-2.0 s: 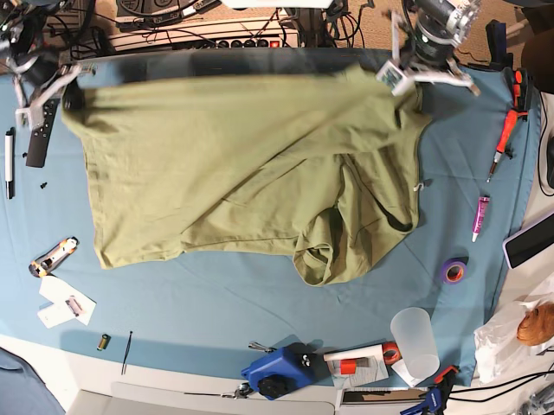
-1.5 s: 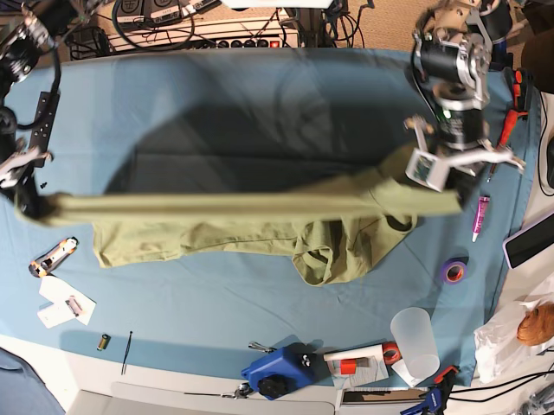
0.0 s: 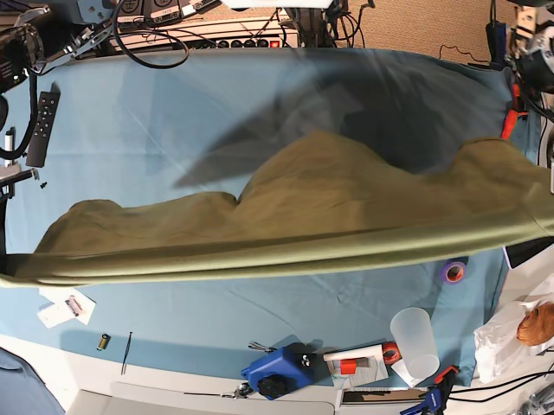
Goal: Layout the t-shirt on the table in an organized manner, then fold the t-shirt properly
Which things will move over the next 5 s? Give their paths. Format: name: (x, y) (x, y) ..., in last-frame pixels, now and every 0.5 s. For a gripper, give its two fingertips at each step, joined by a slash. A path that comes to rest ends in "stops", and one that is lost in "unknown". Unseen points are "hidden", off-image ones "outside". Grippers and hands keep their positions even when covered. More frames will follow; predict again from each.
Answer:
olive green t-shirt: (290, 218) (290, 240) (286, 281) (299, 322) (315, 315) (321, 314) (299, 300) (265, 263) (275, 255) (281, 257) (280, 264)
robot's left gripper: outside outside outside outside outside outside outside (547, 331)/(545, 331) outside (534, 303)/(532, 303) (463, 351)/(462, 351)
robot's right gripper: (3, 272)/(2, 272) outside (3, 362)/(2, 362) (9, 385)/(8, 384) outside outside (53, 376)/(51, 376) (41, 316)/(39, 316) (47, 299)/(45, 299) (48, 304)/(46, 304) (97, 330)/(96, 330)

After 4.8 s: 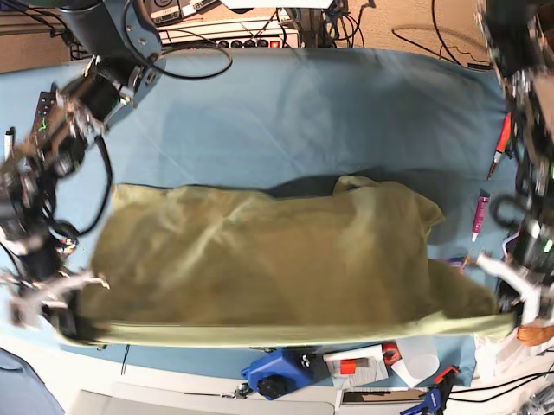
robot's left gripper: (508, 338)/(506, 338) (419, 356)/(417, 356) (388, 356)/(386, 355) (365, 362)/(357, 361) (368, 376)/(347, 371) (372, 405)/(351, 400) (405, 382)/(390, 378) (426, 288)/(412, 281) (440, 201)/(426, 196) (410, 181)/(396, 176) (409, 184)/(395, 178)
robot's right gripper: (80, 327)/(78, 327) (107, 314)/(105, 313) (94, 308)/(93, 307) (102, 309)/(88, 306) (80, 334)/(63, 328) (79, 335)/(63, 329) (75, 321)/(58, 317) (70, 226)/(54, 221) (111, 171)/(96, 169) (137, 185)/(124, 181) (148, 215)/(137, 209)

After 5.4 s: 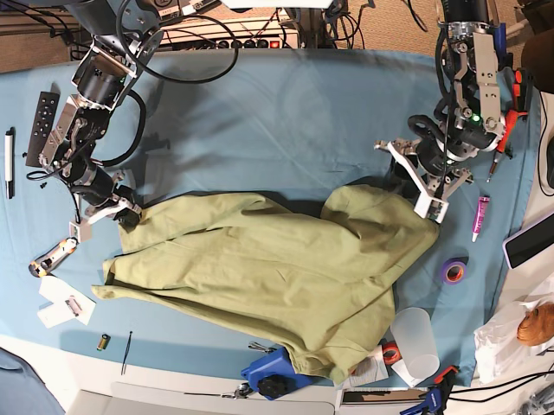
olive green t-shirt: (283, 269) (285, 271) (287, 273) (288, 274) (288, 265) (283, 241) (274, 214) (270, 206) stops
robot's left gripper: (405, 201)/(389, 196) (395, 198)/(375, 184) (384, 217)/(367, 200) (399, 215)/(397, 213) (423, 220)/(421, 219) (424, 151)/(422, 150) (432, 143)/(420, 131) (434, 136)/(409, 116) (390, 109)/(368, 86) (393, 120)/(371, 96) (392, 122)/(371, 98)
robot's right gripper: (143, 216)/(142, 215) (121, 248)/(120, 247) (123, 242)/(122, 242) (124, 242)/(123, 242) (100, 252)/(99, 252) (87, 176)/(85, 175) (76, 153)/(74, 153) (73, 154)/(72, 154) stops

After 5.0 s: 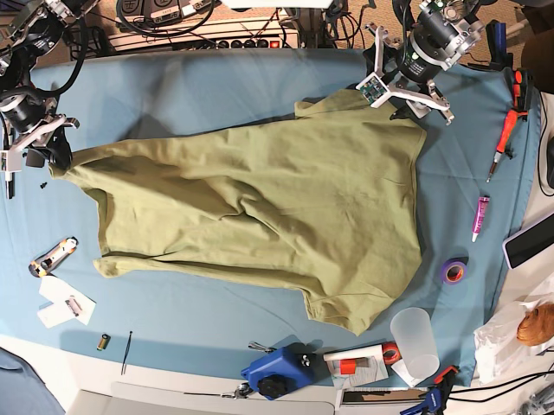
robot's left gripper: (392, 122)/(371, 98) (396, 125)/(376, 106) (385, 114)/(384, 113) (372, 118)/(371, 117) (378, 112)/(377, 111) (384, 112)/(369, 95) (405, 115)/(391, 100) (401, 125)/(384, 110) (375, 112)/(361, 94) (368, 109)/(367, 108) (382, 102)/(381, 101)

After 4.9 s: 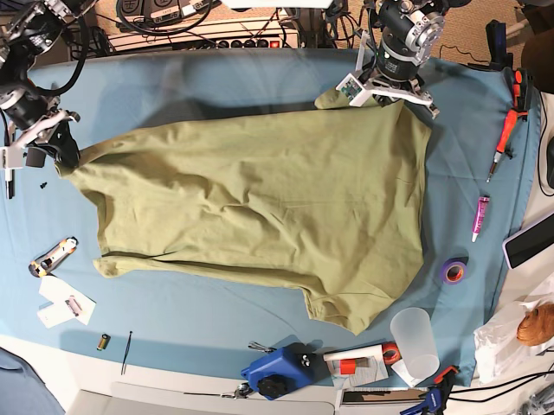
olive green t-shirt: (272, 200) (265, 179) (256, 163) (259, 175) (262, 182) (262, 186) (262, 187) (262, 187) (262, 187) (262, 187) (258, 191)
robot's left gripper: (383, 109)/(382, 108) (383, 89)/(382, 88) (397, 78)/(397, 77) (366, 122)/(365, 121) (372, 162)/(371, 161) (388, 215)/(374, 203) (372, 171)/(358, 156) (371, 158)/(360, 142) (366, 156)/(366, 155) (369, 189)/(369, 188) (348, 241)/(348, 241)
robot's right gripper: (80, 155)/(79, 155) (75, 116)/(74, 116) (57, 102)/(55, 102) (81, 104)/(80, 104) (84, 153)/(82, 153) (106, 163)/(104, 163) stops

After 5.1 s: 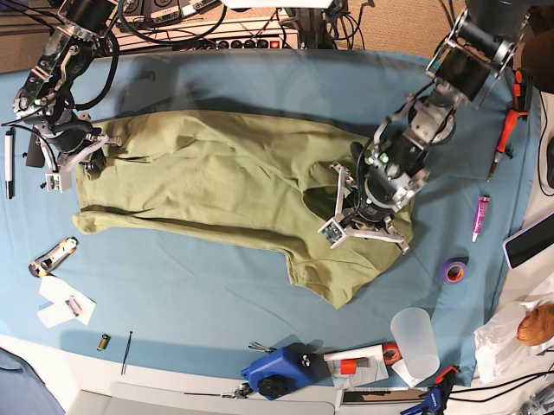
olive green t-shirt: (257, 192) (257, 195) (257, 195) (257, 195) (257, 195) (257, 195) (257, 195) (260, 194) (263, 190) (267, 181) (272, 173)
robot's left gripper: (350, 236)/(350, 236) (322, 264)/(321, 264) (325, 273)/(310, 259) (366, 248)/(346, 239) (411, 197)/(393, 192) (411, 181)/(393, 176) (402, 173)/(401, 172) (429, 170)/(428, 170) (427, 144)/(426, 144) (444, 131)/(442, 131) (453, 132)/(452, 131)
robot's right gripper: (105, 159)/(104, 159) (93, 159)/(91, 159) (93, 159)/(91, 159) (90, 157)/(89, 157) (90, 157)/(89, 157) (90, 157)/(89, 157) (92, 158)/(91, 158) (92, 159)/(90, 159) (85, 145)/(83, 144) (85, 132)/(84, 131) (83, 152)/(82, 152)

